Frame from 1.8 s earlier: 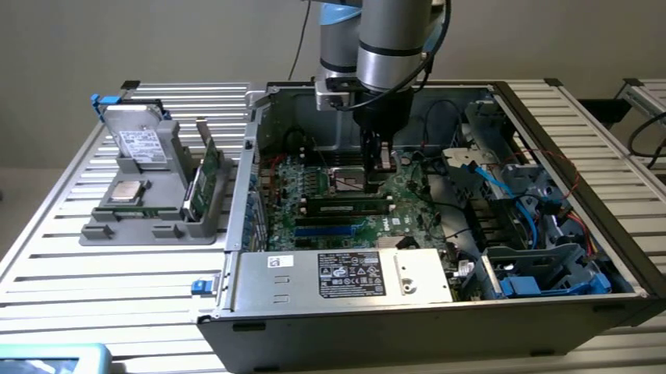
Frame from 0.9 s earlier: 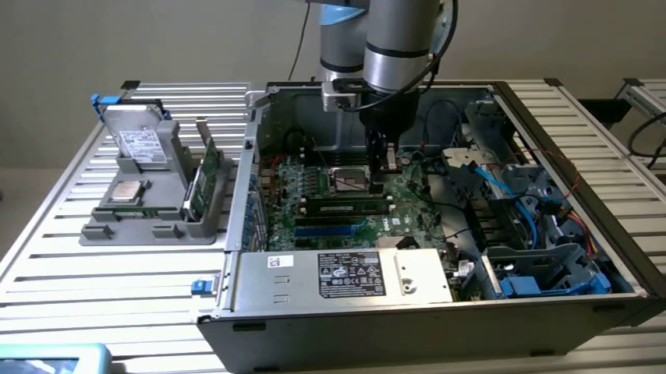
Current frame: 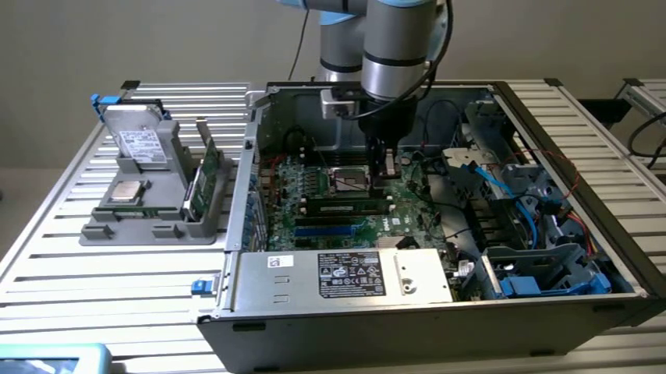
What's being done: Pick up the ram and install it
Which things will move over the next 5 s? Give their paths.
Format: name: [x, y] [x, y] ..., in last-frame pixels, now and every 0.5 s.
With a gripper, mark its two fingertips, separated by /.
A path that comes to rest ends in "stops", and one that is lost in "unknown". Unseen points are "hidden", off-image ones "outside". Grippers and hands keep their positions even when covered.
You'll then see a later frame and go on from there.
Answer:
gripper: [375, 196]/[375, 196] [374, 197]/[374, 197] [373, 197]/[373, 197] [373, 198]/[373, 198] [373, 199]/[373, 199] [373, 200]/[373, 200] [373, 201]/[373, 201] [368, 196]/[368, 197] [356, 196]/[356, 196] [342, 196]/[342, 197] [338, 197]/[338, 197]

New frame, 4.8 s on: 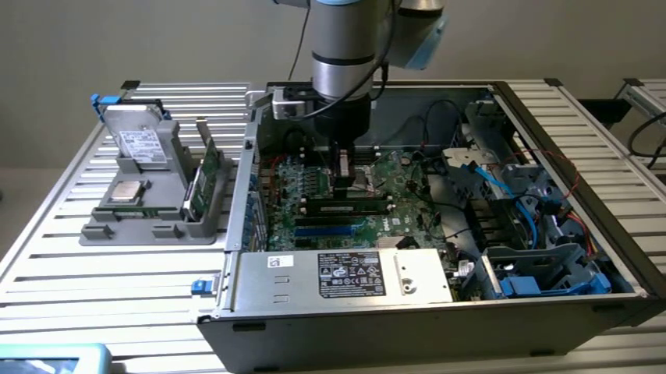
gripper: [339, 197]/[339, 197] [335, 197]/[336, 198] [331, 199]/[331, 199] [330, 199]/[330, 200] [329, 200]/[330, 200] [329, 201]/[329, 202] [330, 200]/[330, 200] [335, 196]/[335, 196] [345, 195]/[345, 195] [356, 193]/[356, 194] [357, 193]/[357, 194]

